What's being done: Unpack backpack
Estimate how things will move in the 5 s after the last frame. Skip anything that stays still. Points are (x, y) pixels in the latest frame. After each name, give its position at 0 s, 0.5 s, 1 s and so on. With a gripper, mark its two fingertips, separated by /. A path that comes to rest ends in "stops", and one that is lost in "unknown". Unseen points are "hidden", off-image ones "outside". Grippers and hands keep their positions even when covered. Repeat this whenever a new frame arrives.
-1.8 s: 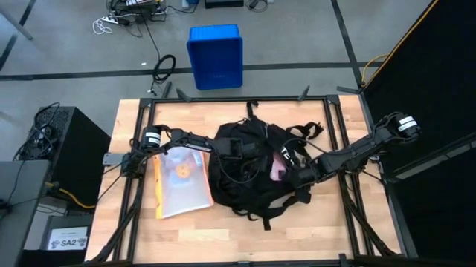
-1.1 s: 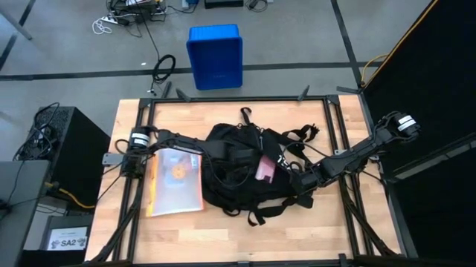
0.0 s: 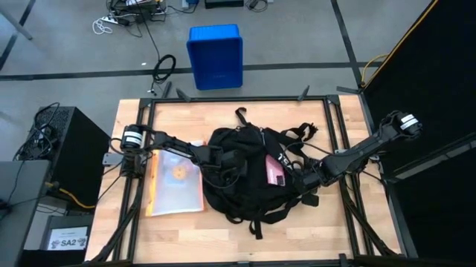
pink phone: (275, 171) (278, 169) (281, 165) (285, 163) (287, 161) (286, 160) stops
robot's left gripper: (241, 180)/(241, 180) (248, 177)/(248, 177) (252, 175)/(252, 175) (252, 178)/(252, 178) stops
robot's right gripper: (303, 187)/(303, 185) (278, 169)/(279, 167) (274, 171)/(281, 160) (279, 165)/(288, 153) (284, 162)/(293, 149) (287, 164)/(299, 153) (287, 164)/(295, 154) (283, 160)/(288, 154) (285, 163)/(287, 159) (276, 165)/(285, 152) (276, 161)/(284, 147)

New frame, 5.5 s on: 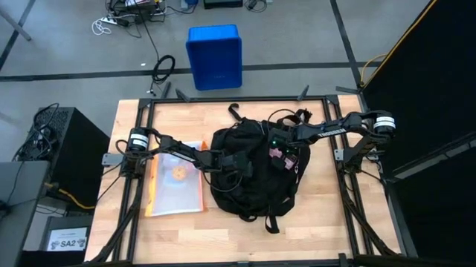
robot's left gripper: (252, 180)/(252, 180) (252, 180)/(252, 180) (252, 180)/(252, 180) (251, 180)/(251, 180) (250, 180)/(250, 180) (240, 182)/(240, 182) (242, 185)/(242, 185) stops
robot's right gripper: (278, 164)/(286, 150) (279, 162)/(285, 151) (280, 162)/(286, 150) (281, 152)/(281, 152) (287, 166)/(289, 160) (284, 174)/(291, 160) (280, 172)/(287, 160) (274, 170)/(281, 158) (275, 166)/(282, 151) (274, 162)/(282, 147) (276, 164)/(283, 151)

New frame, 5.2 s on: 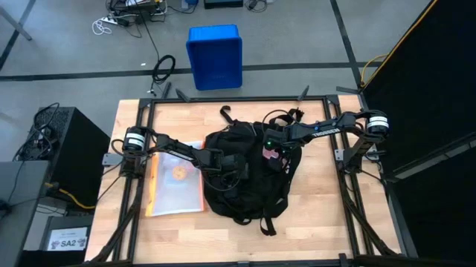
black backpack: (251, 170) (252, 171) (254, 173) (253, 173) (250, 173) (252, 175) (251, 178) (251, 178) (251, 178) (253, 179) (255, 180)
pink phone: (276, 156) (277, 161) (277, 171) (276, 171) (271, 173) (273, 174) (275, 174) (276, 161) (271, 140) (246, 123) (221, 111)
robot's right gripper: (276, 165)/(283, 153) (278, 169)/(284, 159) (280, 171)/(282, 169) (281, 172)/(282, 168) (275, 181)/(279, 173) (266, 179)/(269, 174) (267, 177)/(267, 177) (273, 164)/(273, 164) (269, 142)/(269, 142) (244, 118)/(244, 118) (217, 113)/(217, 112)

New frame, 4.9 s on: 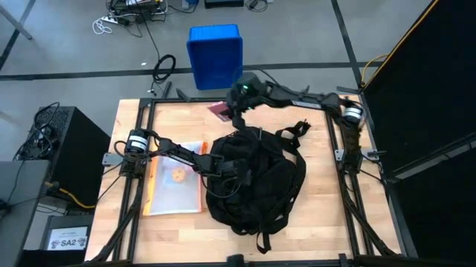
black backpack: (255, 180) (255, 180) (255, 180) (255, 180) (255, 181) (254, 182) (257, 182) (261, 184) (268, 182) (270, 186) (271, 191)
pink phone: (222, 111) (213, 113) (229, 115) (231, 114) (232, 113) (232, 113) (232, 113) (234, 120) (235, 122) (236, 124) (238, 126)
robot's left gripper: (248, 189)/(248, 189) (249, 190)/(249, 190) (249, 190)/(249, 190) (249, 189)/(249, 189) (248, 190)/(248, 190) (248, 192)/(248, 192) (258, 188)/(258, 188) (251, 167)/(251, 167) (252, 165)/(252, 165) (251, 172)/(251, 172) (252, 143)/(252, 143)
robot's right gripper: (220, 113)/(220, 113) (210, 116)/(210, 113) (218, 119)/(217, 111) (241, 141)/(239, 133) (245, 132)/(243, 124) (256, 146)/(256, 139) (269, 161)/(270, 156) (282, 172)/(283, 167) (280, 163)/(281, 159) (268, 148)/(268, 144) (266, 158)/(267, 156)

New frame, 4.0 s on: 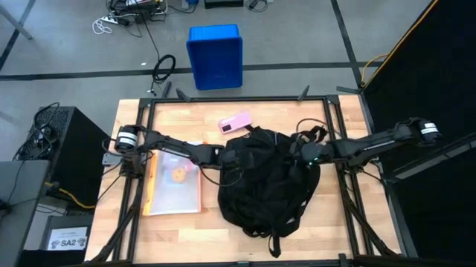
black backpack: (268, 182) (270, 186) (271, 191) (275, 199) (283, 202) (283, 200) (283, 197) (281, 190) (273, 161) (269, 147) (268, 145)
pink phone: (235, 122) (236, 124) (238, 126) (240, 128) (231, 132) (189, 132) (176, 133) stops
robot's left gripper: (252, 165)/(252, 165) (251, 172)/(251, 172) (252, 143)/(252, 143) (248, 127)/(248, 127) (234, 127)/(234, 127) (191, 122)/(191, 122) (221, 119)/(221, 119) (237, 162)/(237, 162) (239, 167)/(239, 167) (233, 166)/(233, 166) (196, 184)/(196, 184)
robot's right gripper: (280, 163)/(281, 159) (268, 148)/(268, 144) (266, 158)/(267, 156) (280, 171)/(280, 170) (286, 172)/(286, 171) (285, 170)/(286, 168) (272, 154)/(273, 152) (282, 194)/(282, 193) (267, 135)/(267, 134) (253, 146)/(253, 145) (226, 173)/(226, 170)

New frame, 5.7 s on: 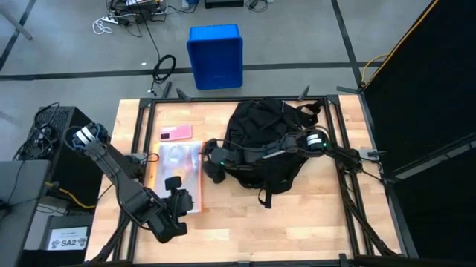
clear zip pouch with orange edges: (175, 178) (176, 176) (179, 177) (194, 178) stops
robot's left gripper: (194, 203)/(194, 203) (196, 205)/(196, 205) (194, 202)/(194, 202) (190, 192)/(190, 192) (185, 188)/(185, 188) (202, 214)/(202, 214) (209, 213)/(208, 220) (210, 201)/(208, 214) (211, 192)/(211, 196) (207, 189)/(207, 189) (209, 183)/(209, 183)
robot's right gripper: (203, 165)/(200, 153) (196, 157)/(196, 155) (198, 158)/(198, 158) (205, 152)/(205, 152) (227, 154)/(227, 154) (226, 141)/(226, 141) (230, 140)/(230, 140) (229, 141)/(229, 141) (228, 145)/(228, 145) (226, 146)/(226, 146) (220, 140)/(220, 139)

